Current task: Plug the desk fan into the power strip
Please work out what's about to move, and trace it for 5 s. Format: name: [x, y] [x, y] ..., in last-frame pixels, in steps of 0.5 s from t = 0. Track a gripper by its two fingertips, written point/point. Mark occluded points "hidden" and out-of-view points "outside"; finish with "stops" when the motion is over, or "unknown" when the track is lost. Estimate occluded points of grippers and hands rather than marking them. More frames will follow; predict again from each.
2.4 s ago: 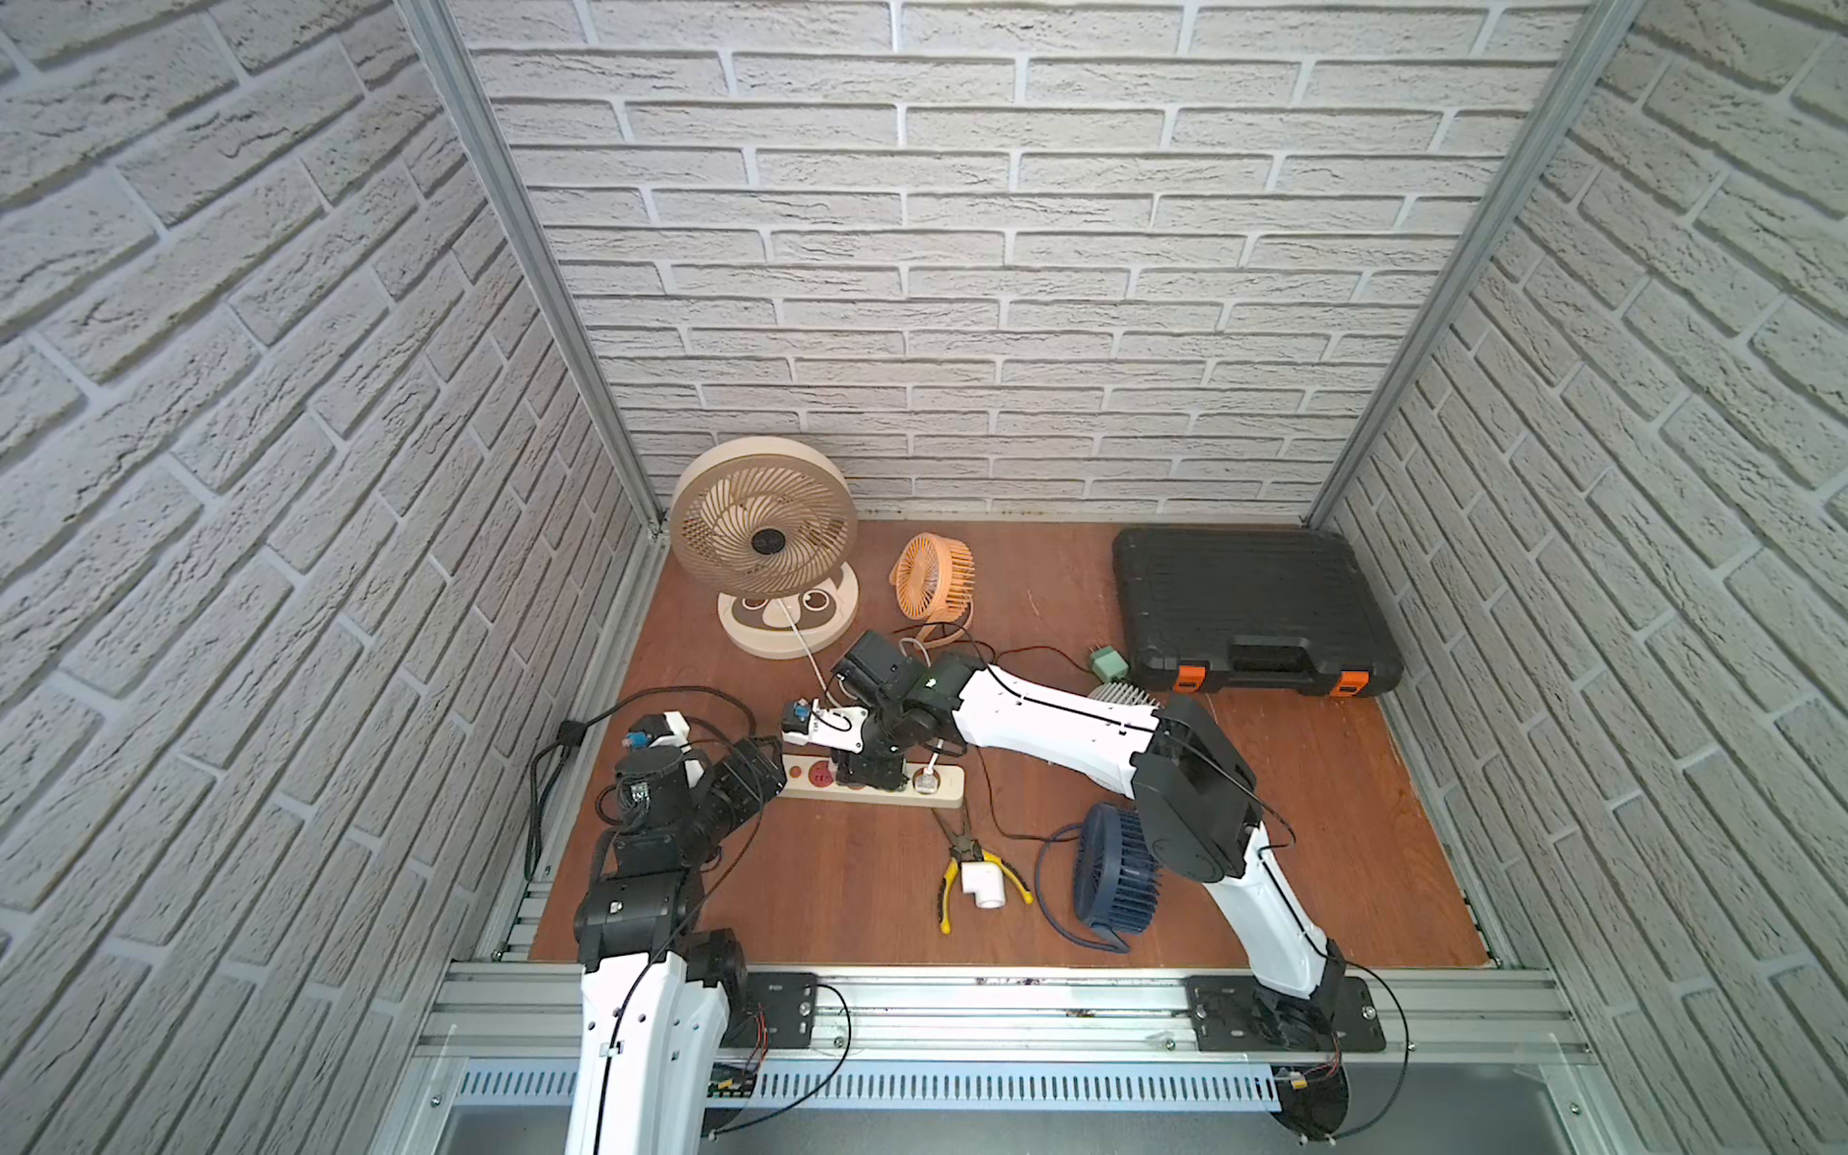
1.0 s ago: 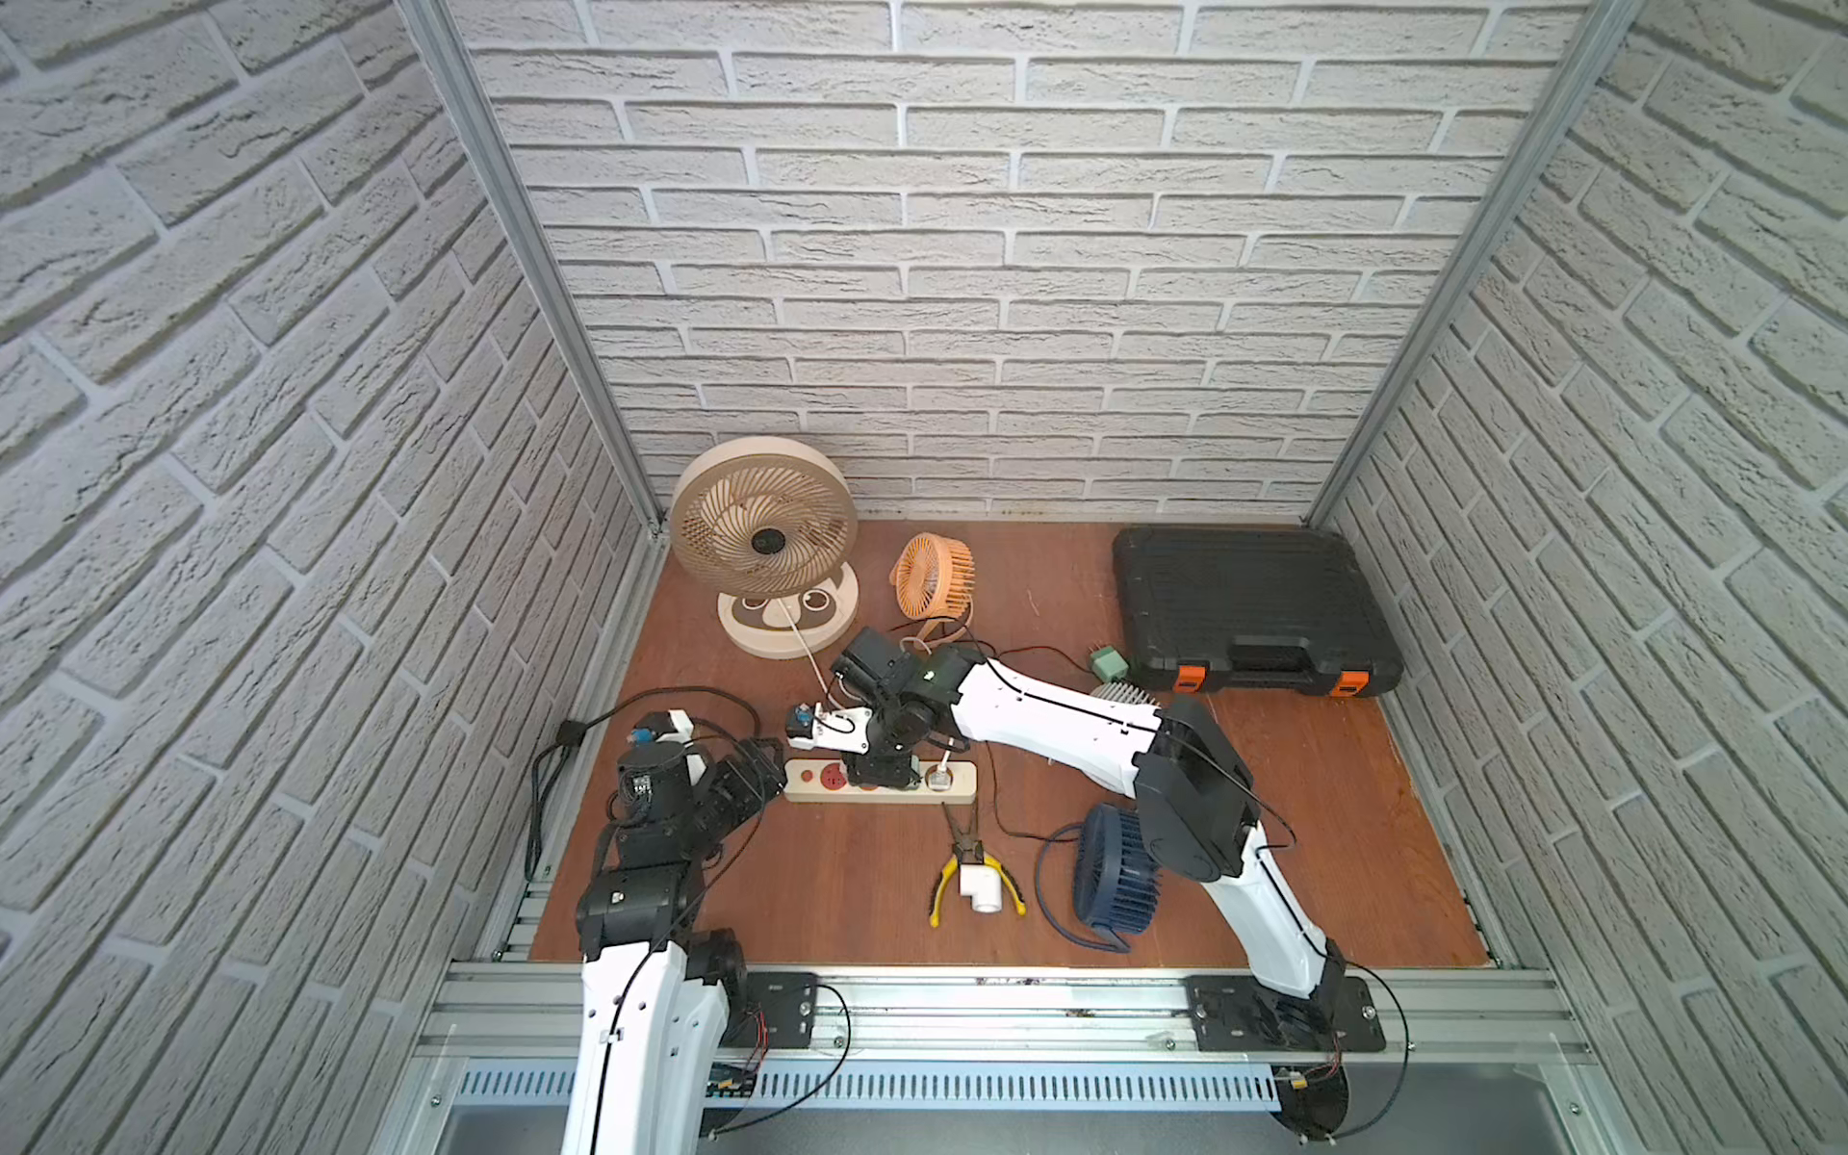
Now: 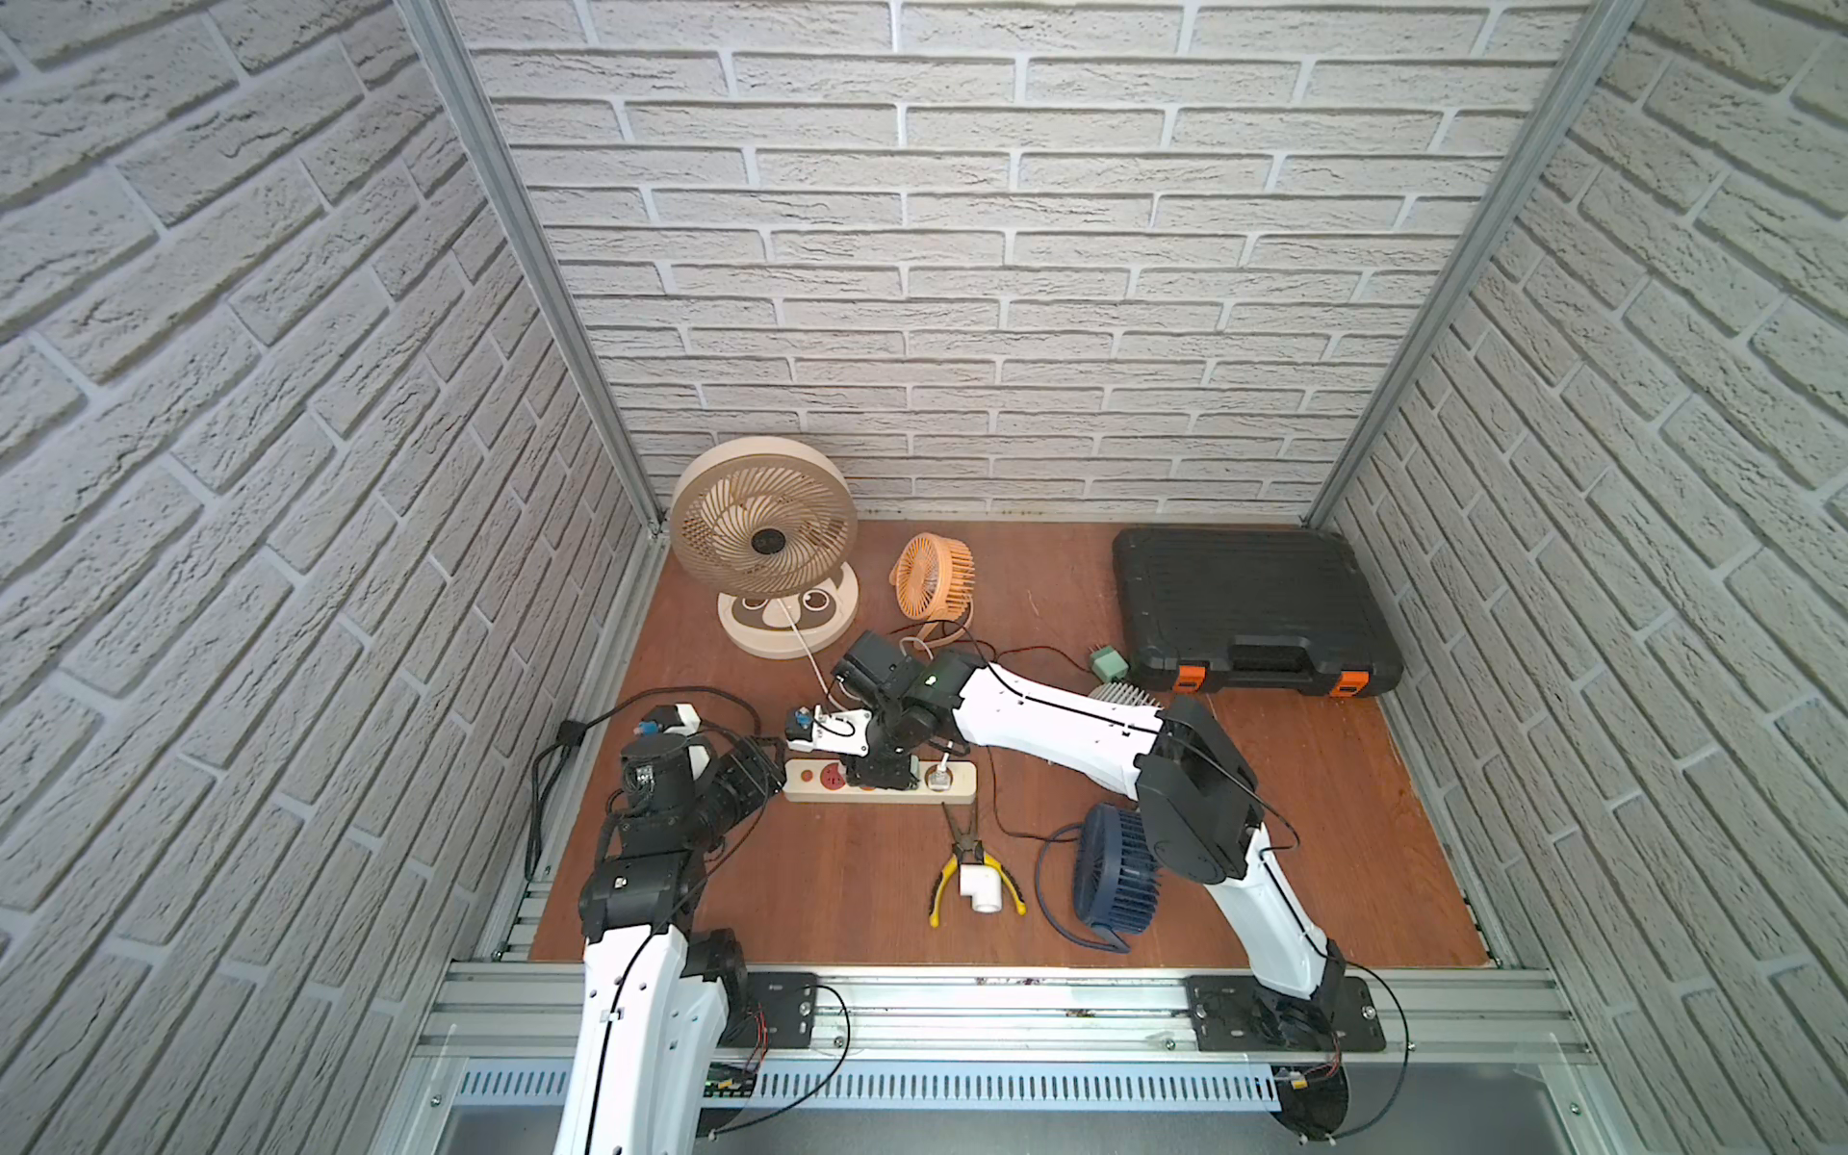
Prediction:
left gripper: [774, 745]/[788, 780] [778, 745]/[790, 780] [781, 745]/[791, 780] [784, 745]/[793, 780] [787, 745]/[794, 780] [792, 741]/[798, 775] [809, 719]/[815, 754] [816, 697]/[821, 733] [783, 709]/[789, 747] [777, 709]/[780, 744] [792, 702]/[792, 734]
right gripper: [855, 762]/[852, 783] [857, 762]/[854, 783] [858, 762]/[855, 783] [858, 757]/[858, 777] [858, 755]/[860, 775] [876, 751]/[883, 774] [969, 724]/[994, 759] [1078, 696]/[1112, 746] [1177, 713]/[1178, 750] [1190, 707]/[1187, 737] [1183, 701]/[1182, 731]

